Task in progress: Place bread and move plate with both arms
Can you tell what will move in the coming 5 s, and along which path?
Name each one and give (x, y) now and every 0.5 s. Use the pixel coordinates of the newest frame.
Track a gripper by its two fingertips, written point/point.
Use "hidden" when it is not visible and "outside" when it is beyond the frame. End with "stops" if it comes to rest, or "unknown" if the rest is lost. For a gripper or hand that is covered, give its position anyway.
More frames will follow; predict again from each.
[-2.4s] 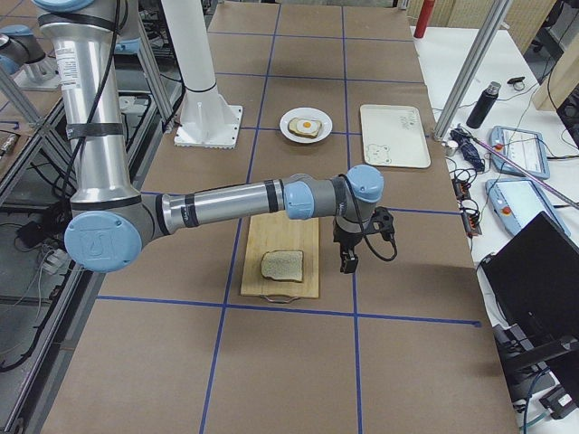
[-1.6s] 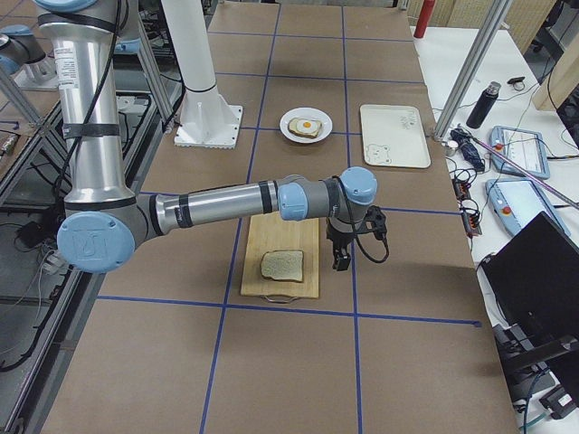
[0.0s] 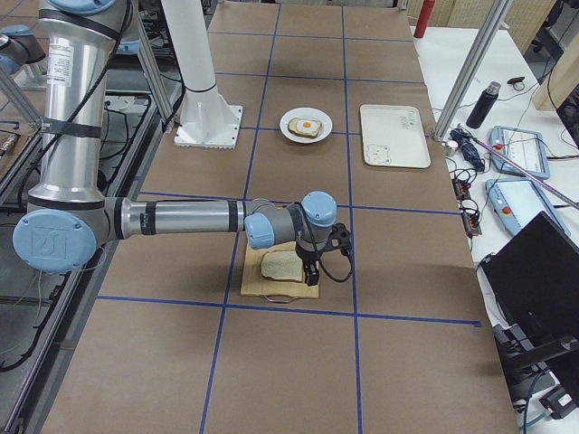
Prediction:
robot's right gripper: (297, 253)/(301, 279) (293, 262)/(294, 288) (294, 267)/(296, 292) (293, 268)/(295, 289) (292, 274)/(293, 285) (291, 278)/(291, 283) (291, 275)/(291, 276) (295, 249)/(295, 250) (323, 188)/(323, 189) (327, 127)/(327, 128) (314, 114)/(313, 114)

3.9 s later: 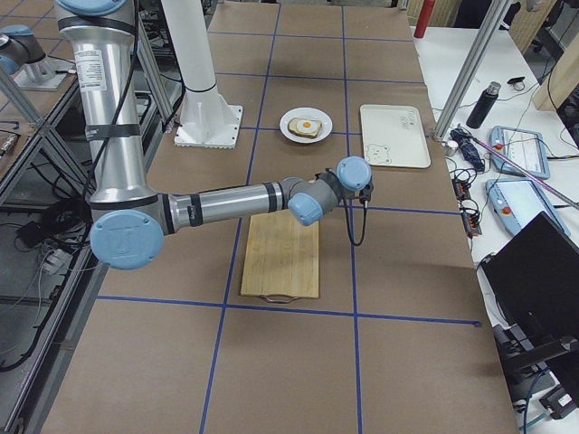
robot's left gripper: outside/(327, 5) outside/(326, 5) outside/(325, 4) outside/(325, 4) outside/(325, 4) (331, 3)/(329, 9) (332, 29)/(332, 32) (330, 67)/(333, 66) (315, 93)/(318, 91) (308, 104)/(311, 102) (304, 110)/(306, 108)
robot's right gripper: (321, 196)/(321, 197) (328, 132)/(328, 132) (315, 113)/(315, 114) (309, 119)/(309, 120) (311, 126)/(311, 127) (313, 120)/(309, 130) (327, 124)/(320, 144) (343, 155)/(341, 177) (349, 176)/(349, 199) (349, 182)/(349, 204) (348, 183)/(349, 205)

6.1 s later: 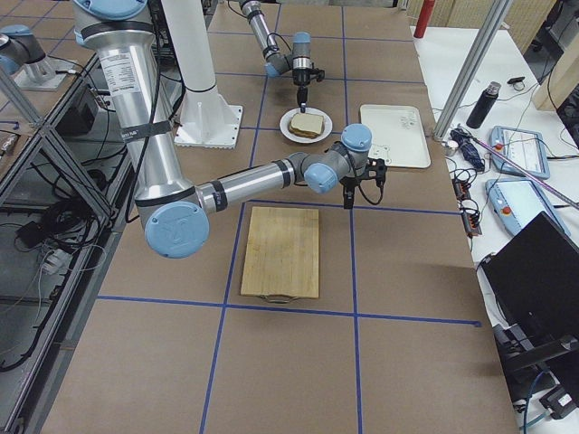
plain bread slice: (307, 123) (307, 123) (307, 123) (312, 122) (327, 118) (357, 115) (379, 120) (396, 124) stops
white round plate: (306, 125) (306, 125) (306, 125) (311, 123) (325, 120) (354, 117) (376, 122) (393, 127) stops
toast with fried egg: (305, 128) (305, 128) (305, 128) (310, 126) (325, 123) (354, 119) (376, 125) (393, 129) stops
robot's left gripper: (301, 115)/(302, 114) (300, 117)/(301, 115) (299, 118)/(300, 117) (301, 116)/(301, 115) (316, 109)/(317, 109) (342, 110)/(342, 110) (366, 118)/(366, 117) (374, 123)/(374, 122) (373, 124)/(374, 123) (360, 114)/(372, 104) (340, 95)/(352, 84)
robot's right gripper: (347, 185)/(347, 207) (346, 186)/(347, 208) (346, 186)/(346, 208) (346, 185)/(347, 208) (346, 188)/(346, 211) (344, 192)/(344, 215) (341, 194)/(340, 217) (340, 194)/(339, 217) stops

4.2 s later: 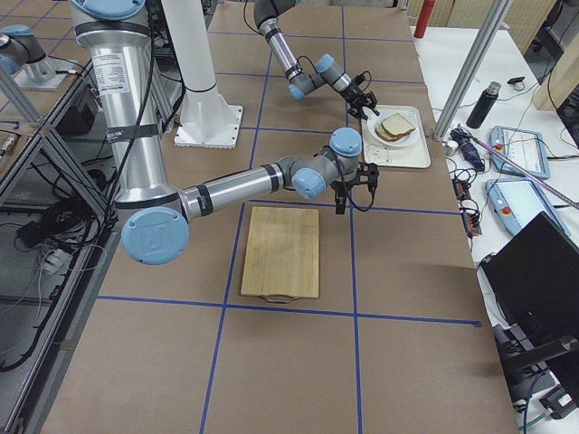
robot's left gripper: (370, 123)/(377, 118) (350, 106)/(363, 95) (331, 80)/(341, 69) (328, 55)/(331, 52) (339, 24)/(337, 31) (332, 8)/(329, 16) (323, 6)/(320, 14) (319, 2)/(316, 10) (318, 4)/(315, 11) stops
robot's right gripper: (340, 189)/(340, 212) (340, 188)/(339, 211) (343, 190)/(343, 213) (353, 198)/(352, 222) (355, 211)/(356, 235) (342, 227)/(346, 252) (333, 234)/(337, 259) (330, 237)/(336, 262) (331, 238)/(337, 263) (333, 235)/(340, 260) (336, 238)/(342, 262)

